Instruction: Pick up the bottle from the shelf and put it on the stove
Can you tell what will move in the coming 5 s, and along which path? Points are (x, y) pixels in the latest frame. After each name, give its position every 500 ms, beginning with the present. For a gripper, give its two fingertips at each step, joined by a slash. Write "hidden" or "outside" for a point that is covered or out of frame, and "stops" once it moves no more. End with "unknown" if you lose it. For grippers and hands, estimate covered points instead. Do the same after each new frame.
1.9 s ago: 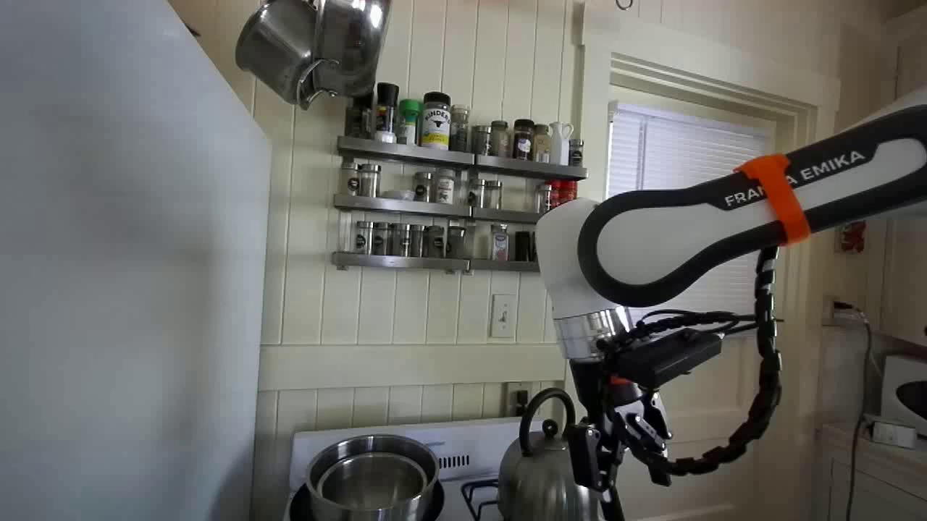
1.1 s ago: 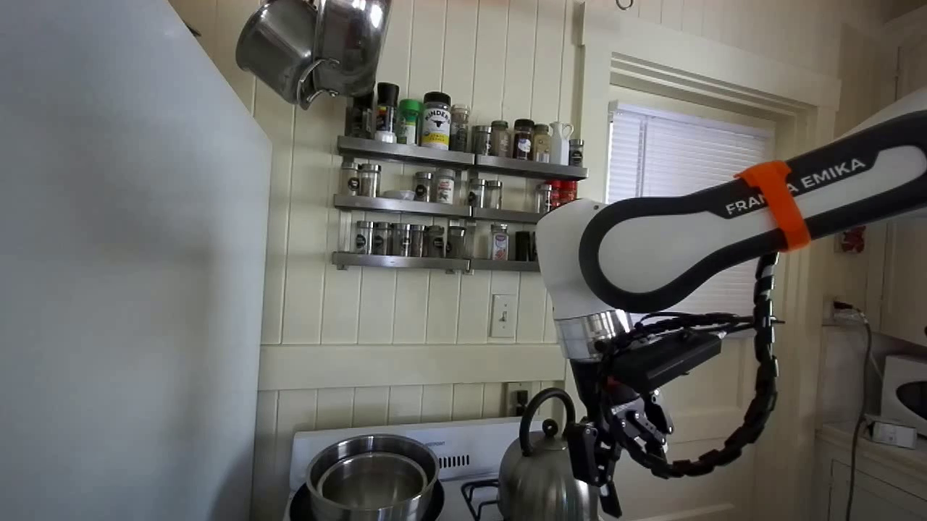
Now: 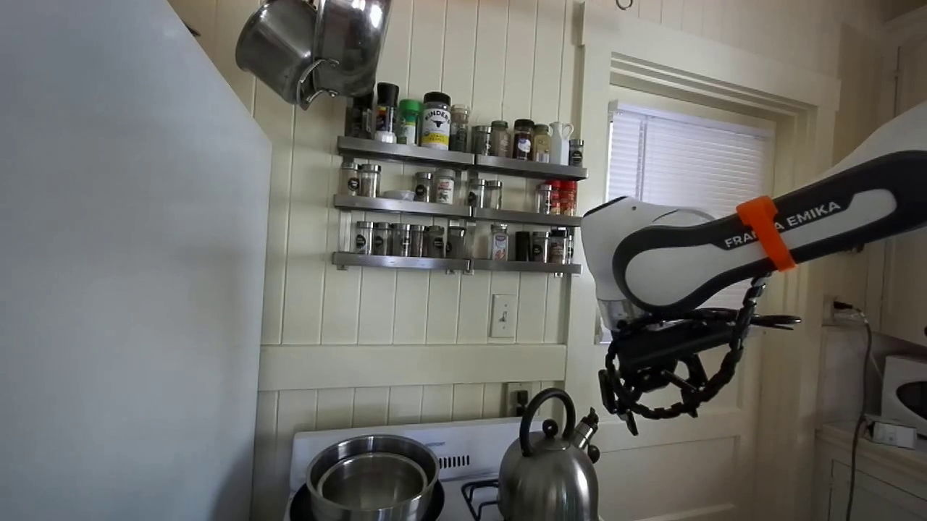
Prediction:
gripper: (689, 413)/(636, 431) (678, 306)/(630, 322) (673, 257)/(631, 268) (670, 257)/(629, 268) (667, 243)/(626, 247) (637, 225)/(602, 222) (622, 224)/(588, 220) (611, 207)/(579, 202) (609, 194)/(579, 188) (584, 199)/(556, 193) (584, 195)/(556, 192)

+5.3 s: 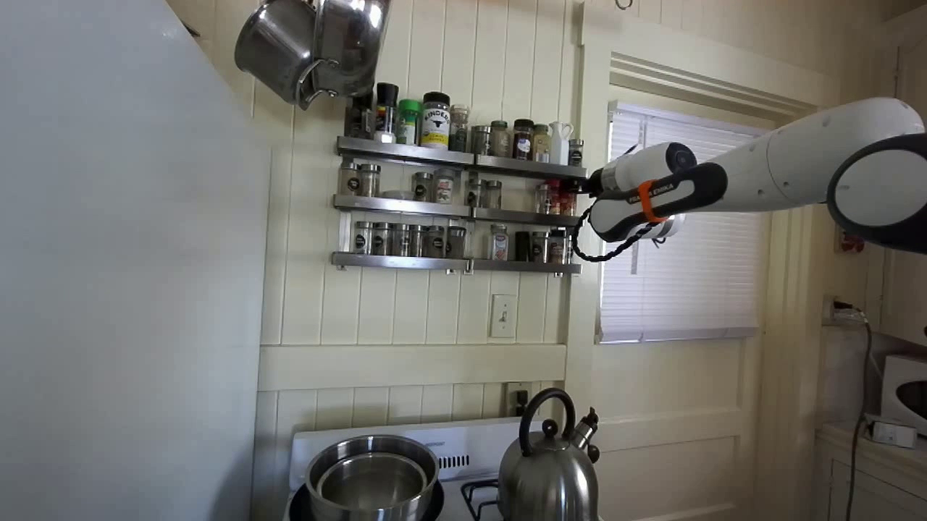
gripper: (588, 194)/(560, 192) (591, 197)/(563, 195) (587, 197)/(563, 195) (577, 198)/(553, 196) (570, 200)/(554, 199) (568, 200)/(555, 198) (576, 196)/(562, 195) (573, 198)/(559, 197) (582, 196)/(568, 194) (574, 200)/(561, 198) (575, 201)/(562, 199)

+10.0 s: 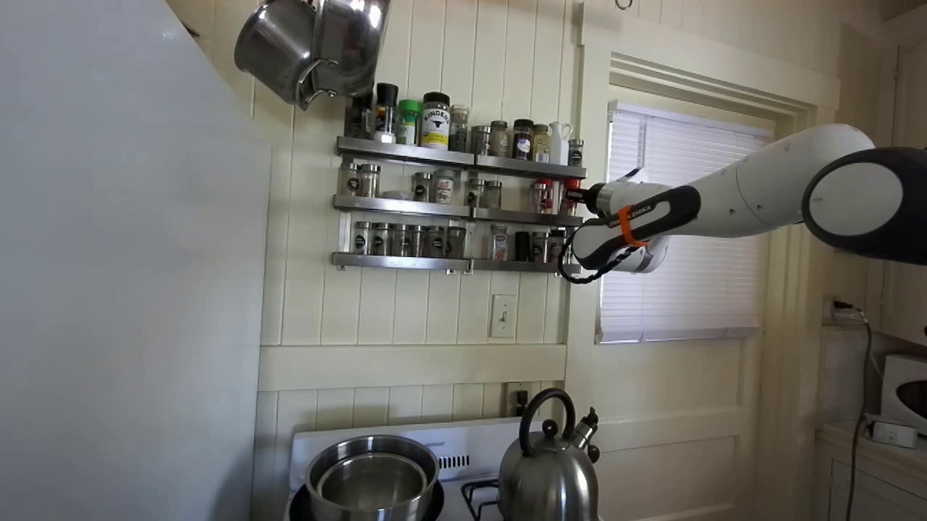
spice bottle with red cap: (571, 198) (572, 198) (572, 197) (569, 190) (558, 163) (518, 153) (467, 151) (428, 163) (428, 204) (423, 248) (373, 300)
gripper: (575, 196)/(563, 194) (577, 194)/(565, 193) (578, 196)/(567, 194) (575, 190)/(563, 189) (569, 158)/(556, 157) (534, 128)/(523, 122) (478, 134)/(469, 121) (437, 162)/(430, 144) (443, 223)/(435, 204) (451, 231)/(444, 212) (396, 274)/(383, 254)

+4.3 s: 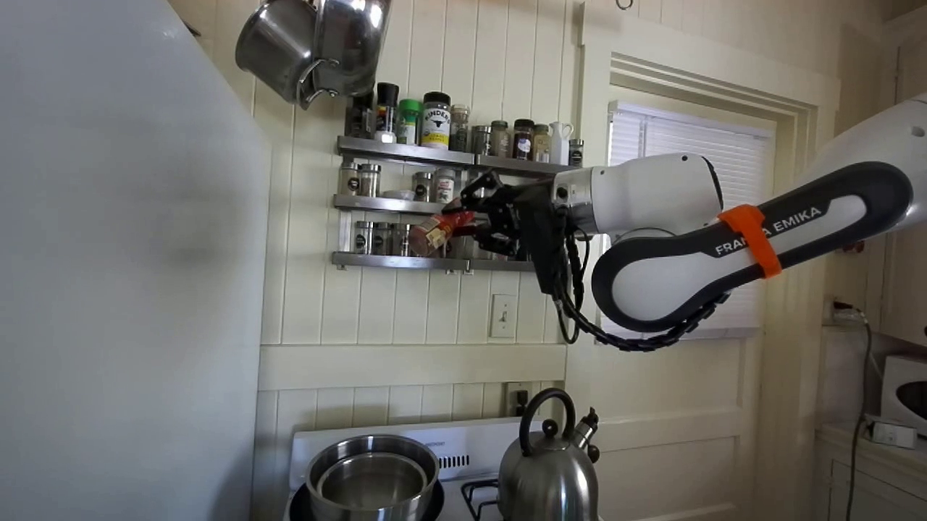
spice bottle with red cap: (440, 230) (390, 283) (353, 342) (406, 423) (453, 411) (452, 431) (454, 497) (473, 519) hidden (487, 518) hidden
gripper: (451, 231)/(444, 212) (426, 251)/(416, 232) (364, 337)/(347, 321) (421, 412)/(405, 412) (459, 393)/(445, 395) (454, 392)/(440, 395) (457, 473)/(440, 484) outside outside outside outside

